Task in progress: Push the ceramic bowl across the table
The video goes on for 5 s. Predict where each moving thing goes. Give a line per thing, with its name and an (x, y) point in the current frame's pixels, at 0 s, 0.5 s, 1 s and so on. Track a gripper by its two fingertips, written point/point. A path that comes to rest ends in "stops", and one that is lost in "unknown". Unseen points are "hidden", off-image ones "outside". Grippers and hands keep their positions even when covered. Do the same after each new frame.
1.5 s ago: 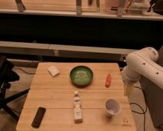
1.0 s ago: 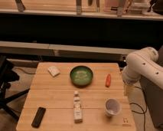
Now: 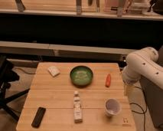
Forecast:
robot's right gripper: (126, 95)/(121, 76) (126, 95)/(121, 76) (126, 95)/(121, 76) (126, 95)/(121, 76) (126, 94)/(121, 75) (121, 89)/(116, 71) (117, 86)/(113, 69) (116, 86)/(111, 69) (112, 84)/(108, 68) (111, 84)/(107, 68) (110, 83)/(106, 68)

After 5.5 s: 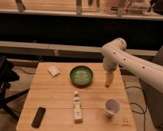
robot's right gripper: (109, 83)/(105, 67) (109, 83)/(104, 67) (108, 82)/(104, 67) (108, 82)/(104, 67) (108, 82)/(103, 67) (107, 82)/(103, 67) (107, 82)/(102, 67) (106, 82)/(102, 68) (106, 82)/(101, 68) (105, 82)/(100, 69) (104, 83)/(100, 69)

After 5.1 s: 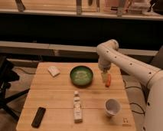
robot's right gripper: (104, 83)/(100, 69) (104, 83)/(100, 69) (103, 83)/(99, 70) (103, 83)/(99, 71) (101, 81)/(99, 74) (99, 77)/(99, 76) (96, 77)/(96, 76) (93, 76)/(93, 76) (94, 77)/(94, 76) (98, 77)/(97, 77) (94, 76)/(94, 75)

